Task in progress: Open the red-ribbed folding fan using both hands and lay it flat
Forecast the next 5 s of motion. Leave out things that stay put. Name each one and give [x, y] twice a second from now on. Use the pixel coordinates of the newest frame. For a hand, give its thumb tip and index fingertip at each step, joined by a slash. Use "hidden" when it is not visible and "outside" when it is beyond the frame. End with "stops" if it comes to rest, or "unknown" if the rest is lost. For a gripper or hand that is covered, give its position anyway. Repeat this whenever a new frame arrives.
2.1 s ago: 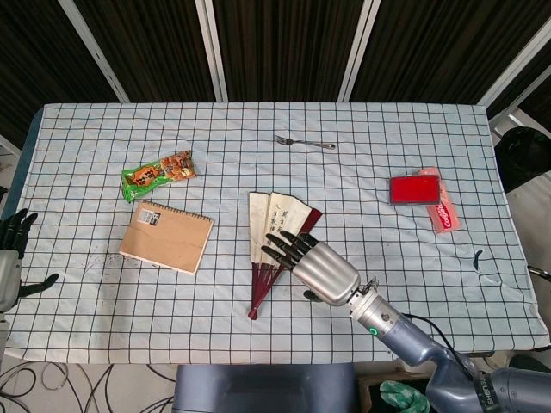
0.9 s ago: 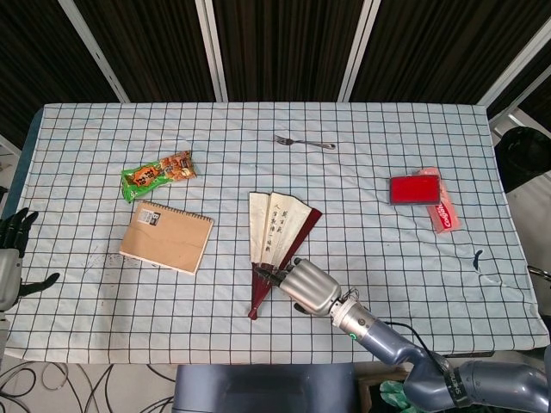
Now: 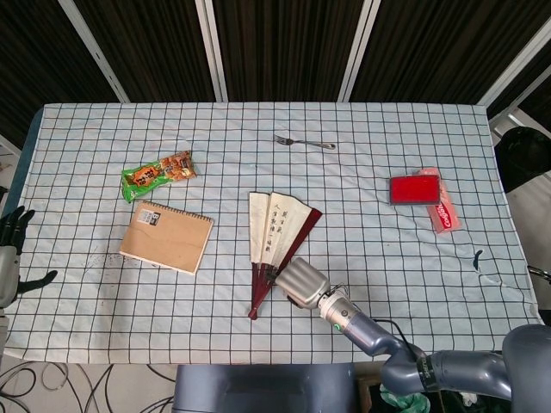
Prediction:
red-ribbed folding fan: [276, 240] [280, 240] [282, 240] [283, 243] [284, 253] [281, 247] [286, 240] [284, 233] [278, 222] [279, 213] [274, 212]
left hand: [56, 272]/[34, 211] [56, 272]/[33, 210] [56, 272]/[33, 210] [57, 271]/[34, 210] [58, 271]/[36, 210] [60, 271]/[39, 209] [61, 272]/[38, 210] [61, 271]/[37, 209] [60, 270]/[35, 208] [60, 271]/[36, 209] [80, 260]/[66, 199]
right hand: [285, 292]/[268, 276] [286, 289]/[272, 274] [287, 288]/[274, 274] [288, 288]/[275, 277] [285, 287]/[277, 280] [279, 275]/[268, 267] [278, 257]/[267, 246] [279, 236]/[270, 224] [281, 217]/[274, 202] [284, 206]/[278, 189] [280, 204]/[274, 188]

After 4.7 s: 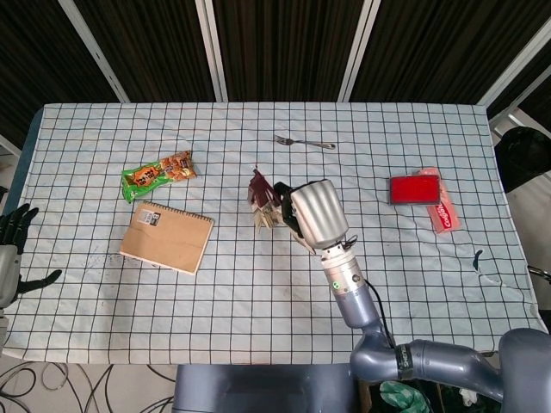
red-ribbed folding fan: [278, 212] [272, 213] [247, 212] [238, 214] [236, 216] [249, 207] [269, 191] [285, 187] [275, 198] [250, 222] [248, 235]
left hand: [60, 271]/[38, 209] [94, 253]/[85, 193] [167, 231]/[176, 188] [198, 230]/[211, 185] [213, 221]/[224, 186] [193, 198]/[195, 182] [172, 182]/[174, 169] [179, 182]/[182, 172] [181, 187]/[185, 177] [172, 210]/[180, 190] [145, 242]/[150, 190]
right hand: [283, 204]/[277, 188] [278, 205]/[271, 188] [256, 204]/[248, 188] [249, 209]/[240, 192] [250, 211]/[242, 194] [284, 201]/[276, 183] [329, 187]/[323, 170] [349, 184]/[345, 166] [355, 194]/[350, 173] [361, 211]/[353, 184] [368, 224]/[357, 186]

